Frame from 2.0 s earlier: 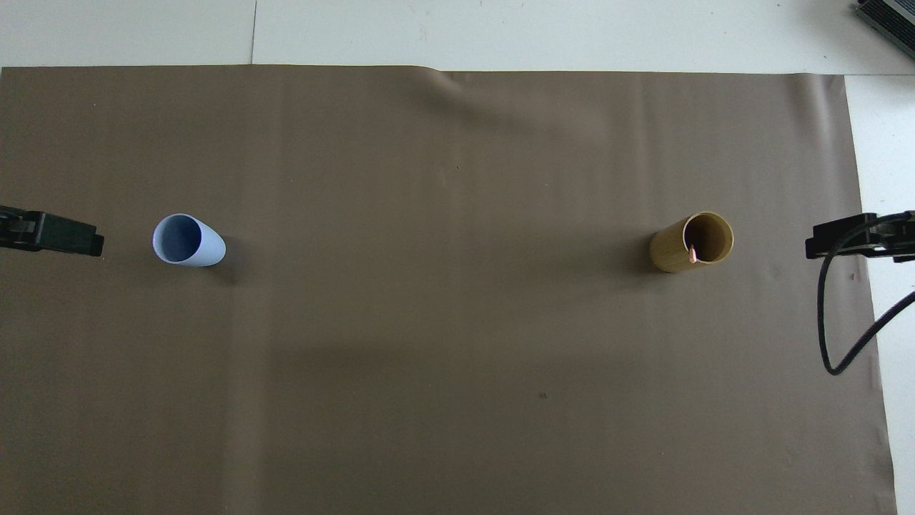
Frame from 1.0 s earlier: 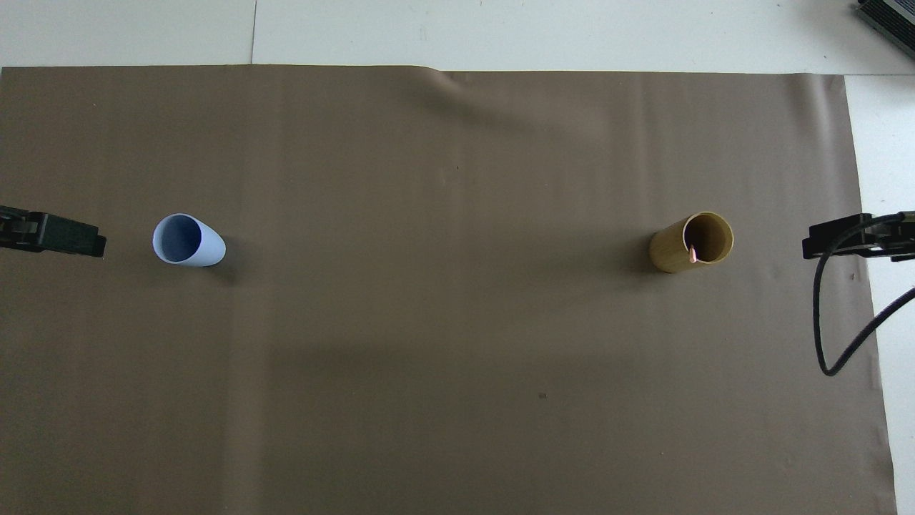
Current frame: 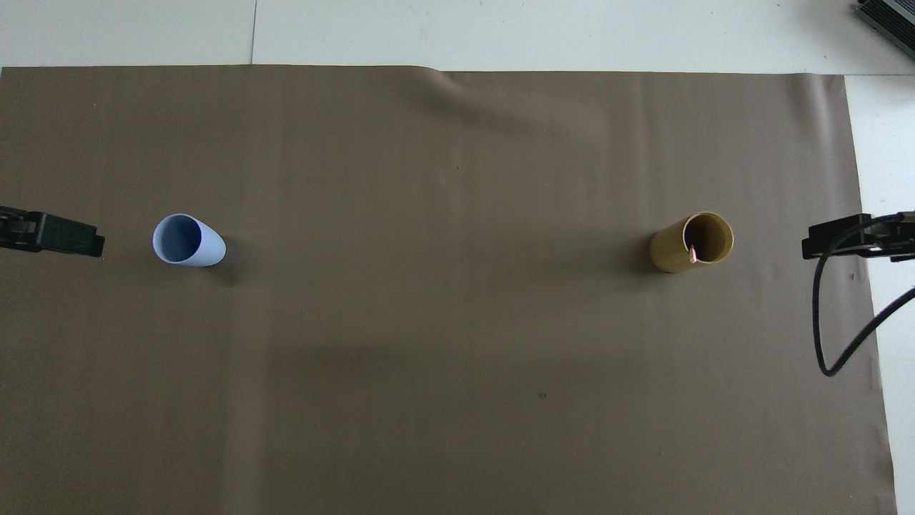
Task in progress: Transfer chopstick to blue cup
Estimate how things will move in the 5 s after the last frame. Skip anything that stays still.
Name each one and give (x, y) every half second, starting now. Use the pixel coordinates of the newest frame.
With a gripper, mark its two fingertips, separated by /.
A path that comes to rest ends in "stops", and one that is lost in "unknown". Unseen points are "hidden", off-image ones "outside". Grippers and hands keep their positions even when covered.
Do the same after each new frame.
blue cup: (189, 240) (189, 240) (189, 240) (189, 240) (189, 240) (189, 240) (190, 240) (189, 246) (195, 243) (279, 250) (394, 282)
robot's left gripper: (95, 242)/(12, 232) (95, 241)/(11, 232) (94, 241)/(10, 232) (89, 233)/(5, 225) (97, 205)/(21, 201) (133, 214)/(69, 211) (174, 242)/(125, 239) (174, 247)/(161, 246) (165, 246)/(162, 246) (253, 243)/(249, 243) (382, 287)/(379, 287)

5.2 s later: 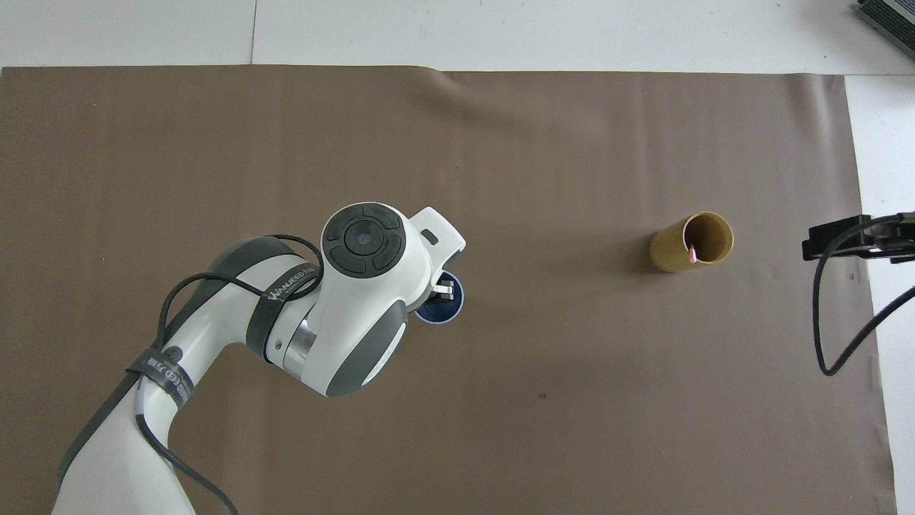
blue cup: (437, 298) (471, 305) stops
pink chopstick: (685, 249) (685, 249) (685, 249) (685, 249) (685, 249) (685, 249) (685, 249) (685, 249) (676, 240) (677, 235) (686, 230)
tan bamboo holder: (692, 242) (692, 242) (692, 242) (692, 242) (692, 242) (692, 242) (692, 242) (692, 242) (673, 228) (674, 223) (683, 221)
robot's left gripper: (414, 296)/(411, 296) (451, 307)/(448, 307) (467, 307)/(432, 306) (455, 291)/(397, 291) (328, 254)/(262, 253) (186, 230)/(114, 220) (107, 242)/(20, 231) (92, 249)/(4, 240) stops
robot's right gripper: (892, 254)/(809, 251) (890, 254)/(808, 251) (889, 255)/(807, 252) (883, 249)/(803, 246) (804, 220)/(735, 212) (730, 200)/(673, 181) (720, 228)/(667, 205) (716, 260)/(665, 237) (691, 261)/(678, 256) (689, 259)/(683, 256) (697, 252)/(691, 250)

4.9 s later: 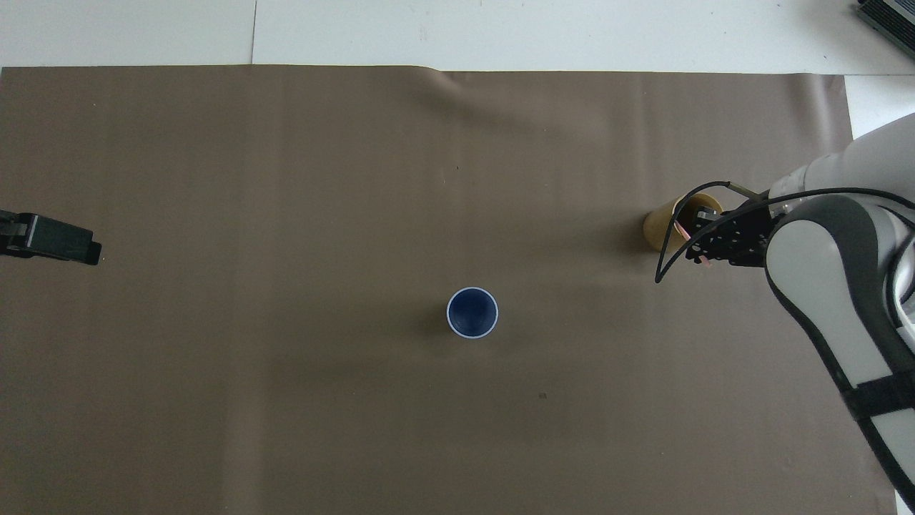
pink chopstick: (682, 233) (704, 219) (711, 238) (610, 287) (500, 335) (482, 349) (482, 341) (478, 337) (469, 341) stops
robot's right gripper: (695, 255)/(689, 253) (718, 239)/(712, 236) (724, 265)/(717, 263) (619, 309)/(612, 307) (508, 363)/(501, 360) (486, 376)/(480, 374) (489, 361)/(483, 358) (487, 358)/(476, 352) (525, 348)/(465, 322) (674, 279)/(600, 267) (827, 262)/(748, 252)

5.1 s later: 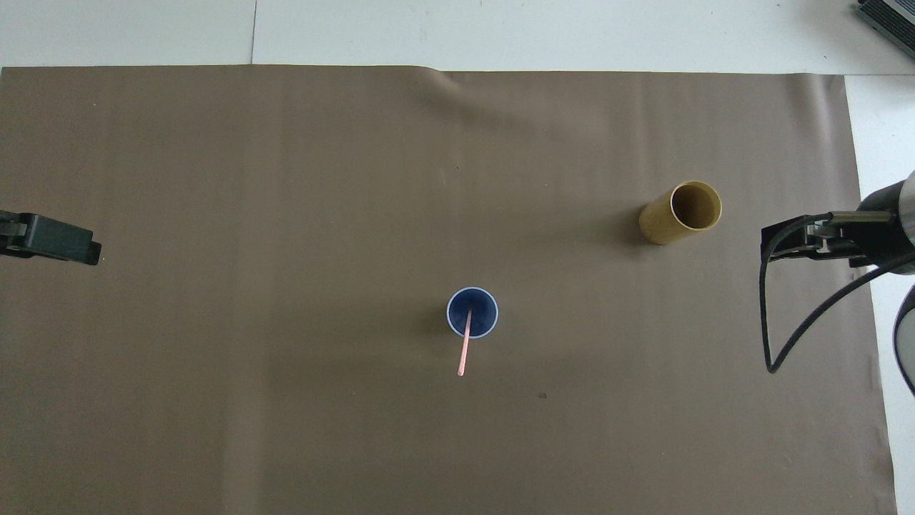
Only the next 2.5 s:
robot's right gripper: (849, 258)/(766, 253) (895, 264)/(809, 254) (887, 278)/(803, 270) (891, 274)/(806, 267) (895, 273)/(808, 266) (900, 272)/(813, 265)

